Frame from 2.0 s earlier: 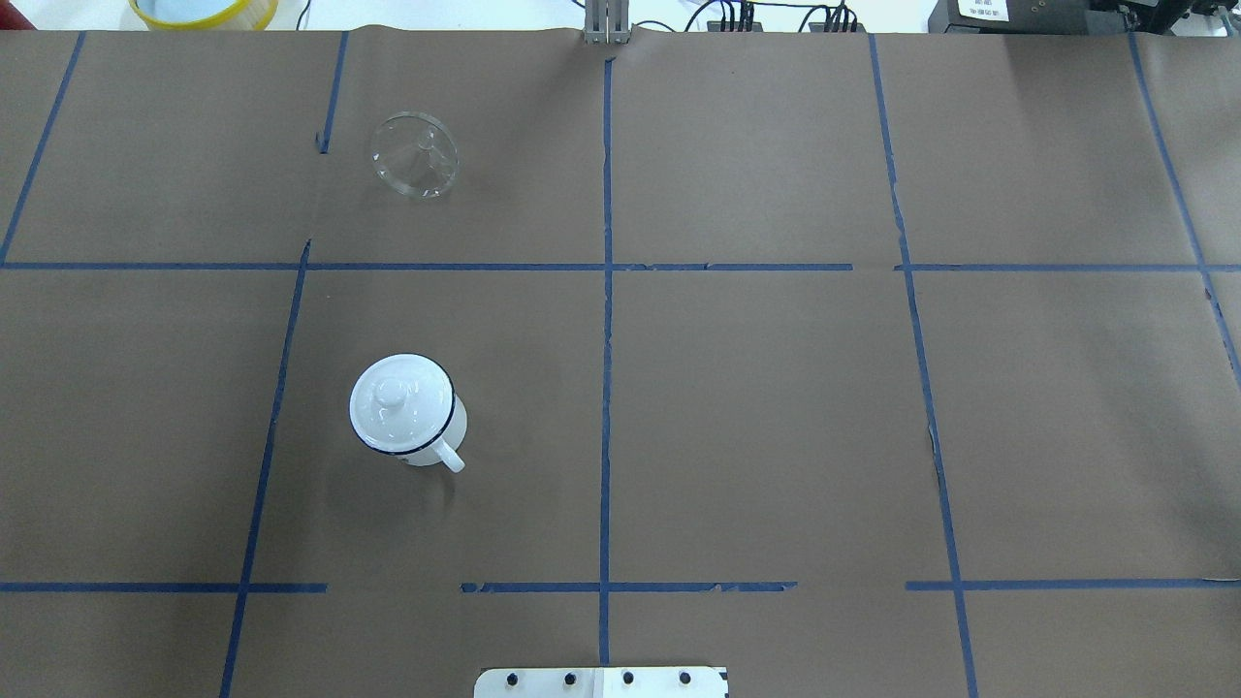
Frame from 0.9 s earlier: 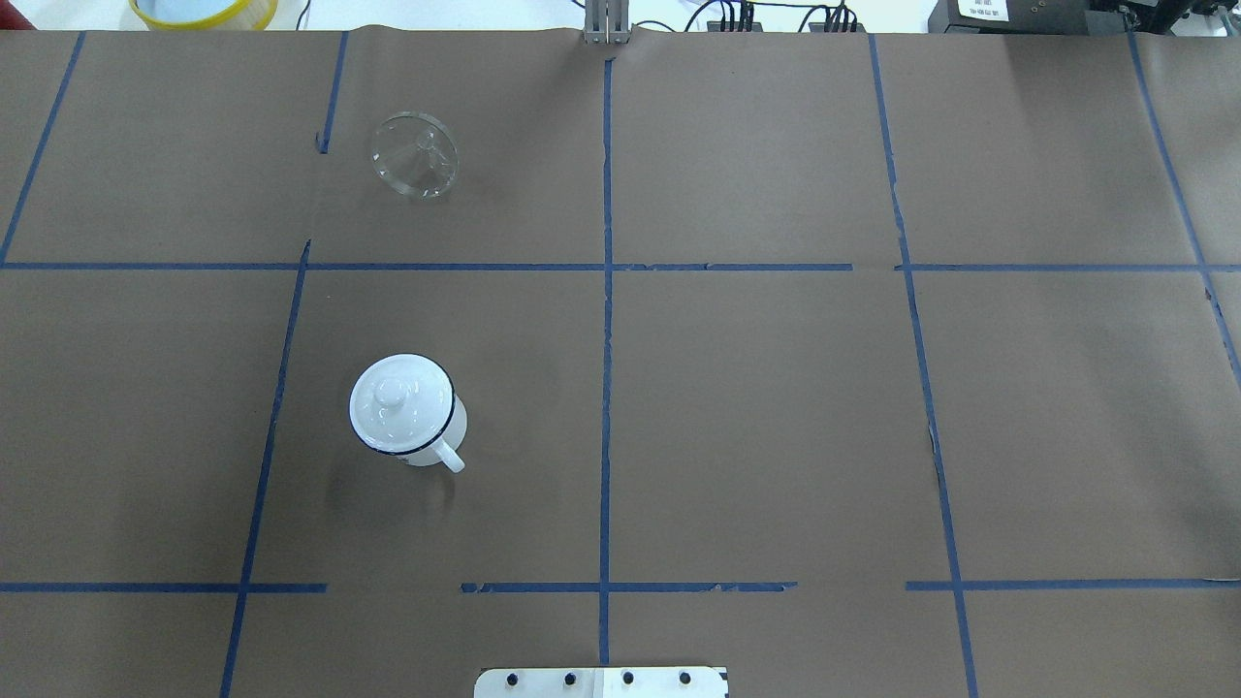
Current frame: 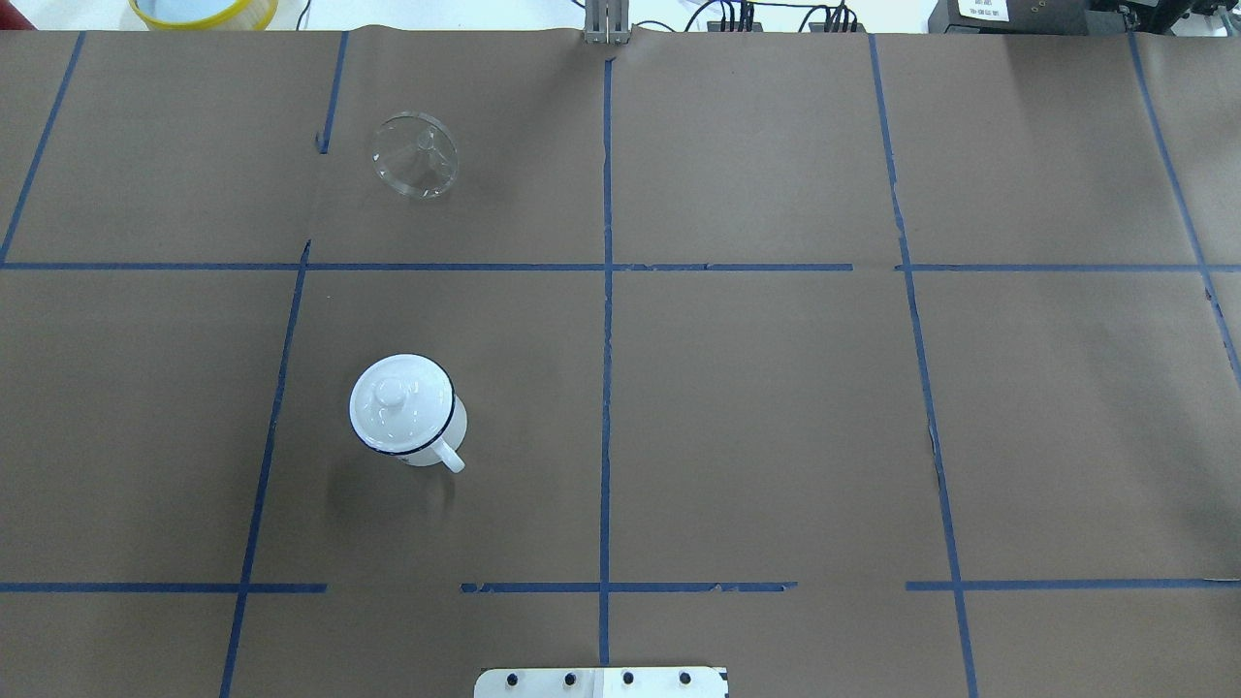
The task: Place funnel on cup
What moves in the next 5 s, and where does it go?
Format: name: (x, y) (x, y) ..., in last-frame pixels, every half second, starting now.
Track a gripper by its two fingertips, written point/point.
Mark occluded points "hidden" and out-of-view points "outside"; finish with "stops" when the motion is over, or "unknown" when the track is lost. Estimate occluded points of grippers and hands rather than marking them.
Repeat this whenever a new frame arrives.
white round lid with knob: (399, 403) (399, 403) (399, 403) (399, 403) (399, 403) (399, 403) (399, 403) (403, 402) (344, 353) (210, 362) (249, 401)
robot's left gripper: outside (16, 192)/(101, 191) (224, 300)/(308, 284) (311, 372)/(397, 353) (342, 387)/(420, 371) (354, 396)/(429, 381) (359, 399)/(428, 386) (381, 396)/(412, 390) (322, 350)/(357, 345) (172, 352)/(209, 353) (239, 409)/(270, 408)

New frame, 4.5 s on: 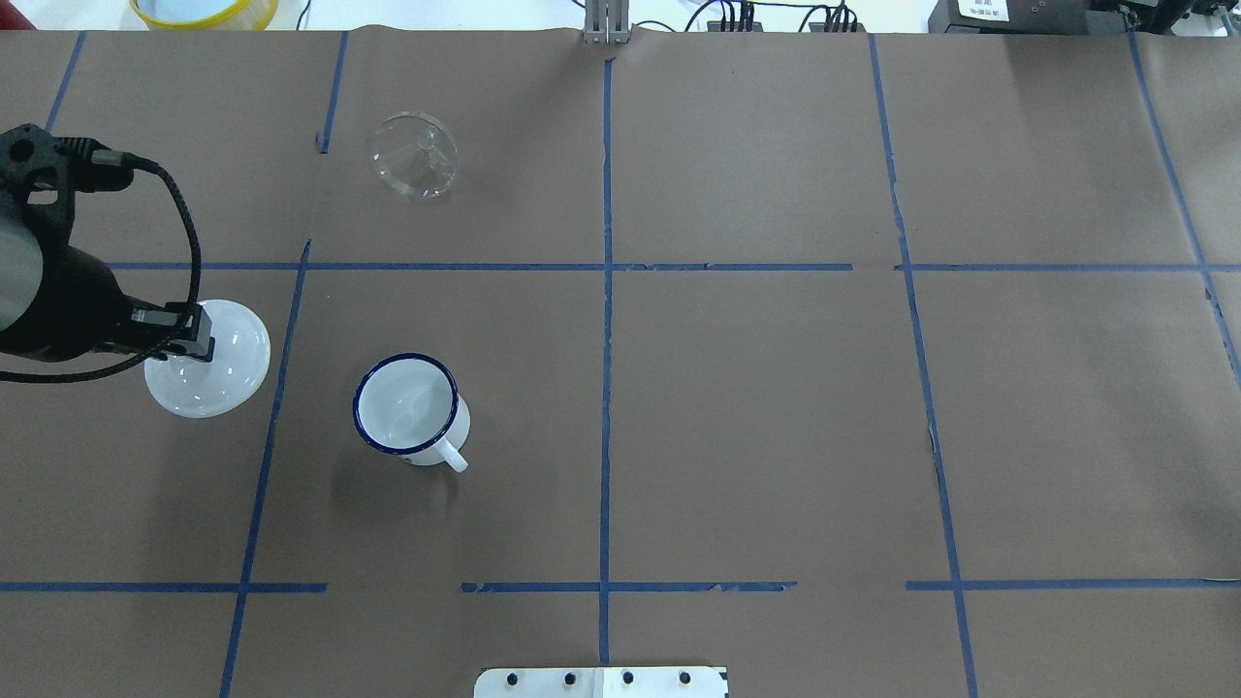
white round lid with knob: (207, 359) (246, 398) (284, 437) (307, 459) stops
robot's left gripper: (178, 348)/(215, 349) (231, 404)/(263, 403) (280, 448)/(308, 446) (282, 455)/(311, 453) (278, 454)/(316, 452) (246, 430)/(323, 422) (235, 311)/(310, 284) (331, 209)/(379, 147) (402, 157)/(417, 85) (408, 157)/(418, 91) (418, 145)/(424, 103)

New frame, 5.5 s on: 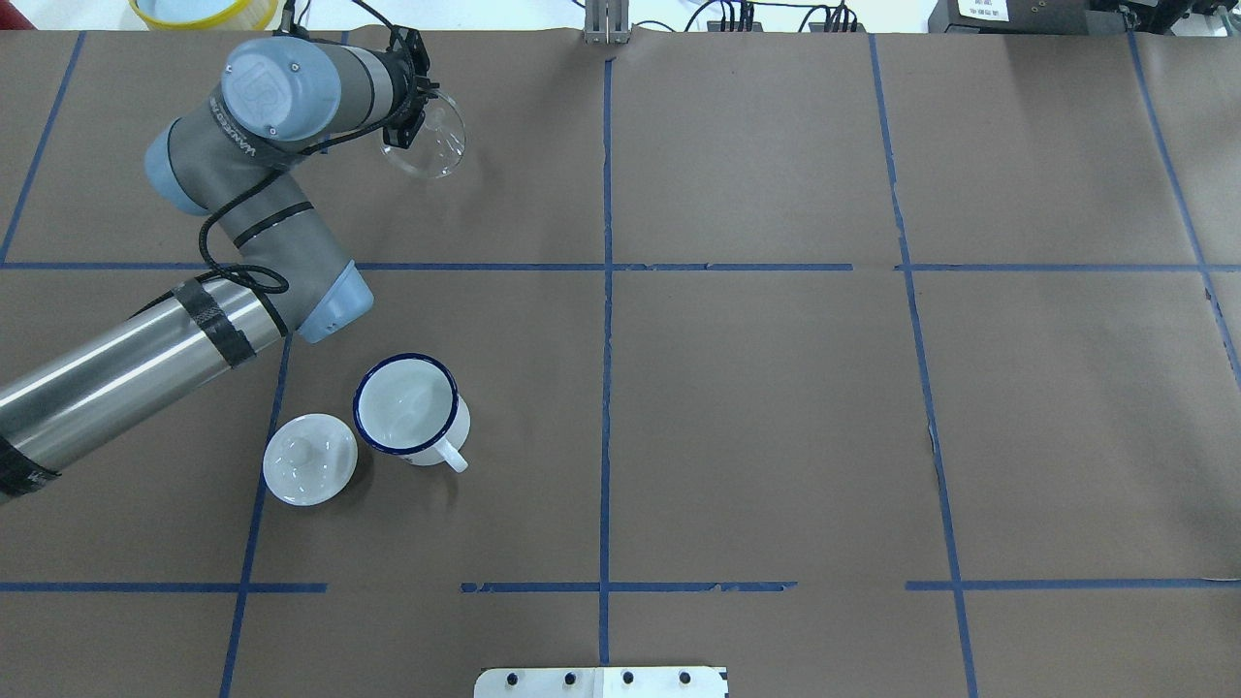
clear glass funnel: (423, 136) (429, 102) (360, 164) (374, 288) (389, 413) (403, 410) (402, 409) stops
robot's left gripper: (430, 92)/(431, 87) (447, 45)/(448, 39) (407, 117)/(411, 112) (397, 302)/(403, 299) (440, 397)/(445, 394) (452, 395)/(458, 393) (441, 399)/(446, 397) (439, 396)/(444, 395) (436, 382)/(441, 380) (432, 380)/(452, 374) (414, 380)/(473, 362)

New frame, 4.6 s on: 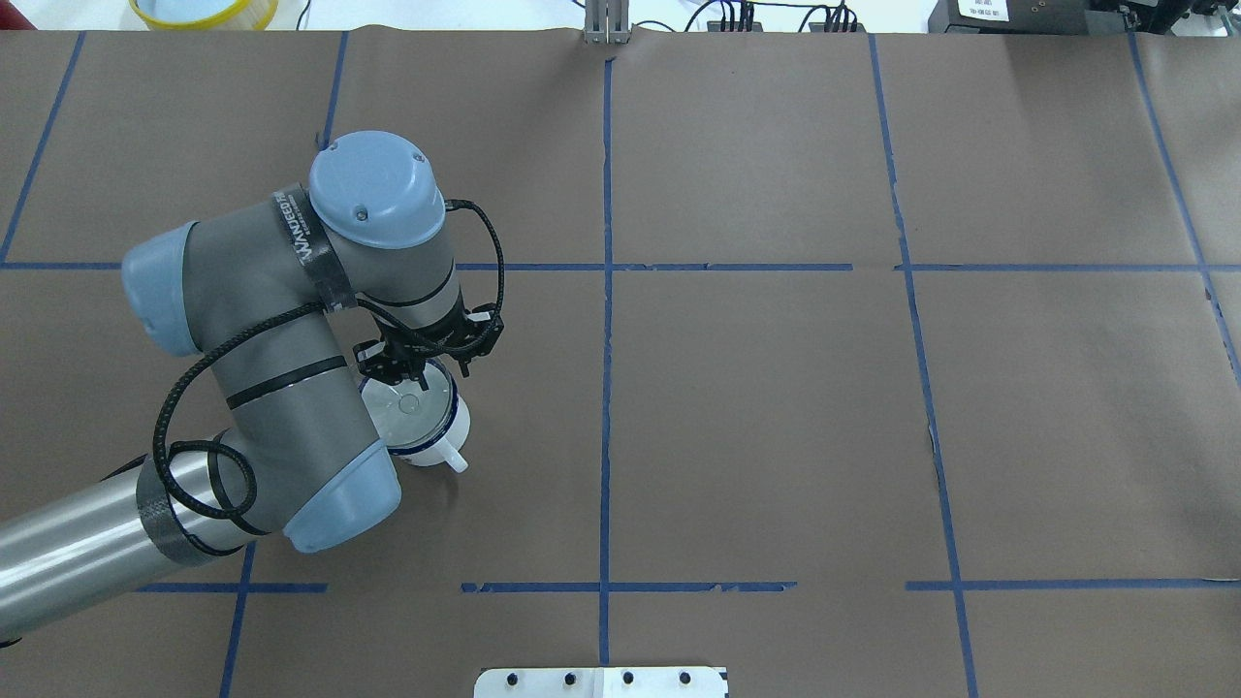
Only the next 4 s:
robot's left gripper: (430, 381)/(456, 373) (402, 372)/(476, 349) (245, 265)/(334, 259) outside outside outside outside stops

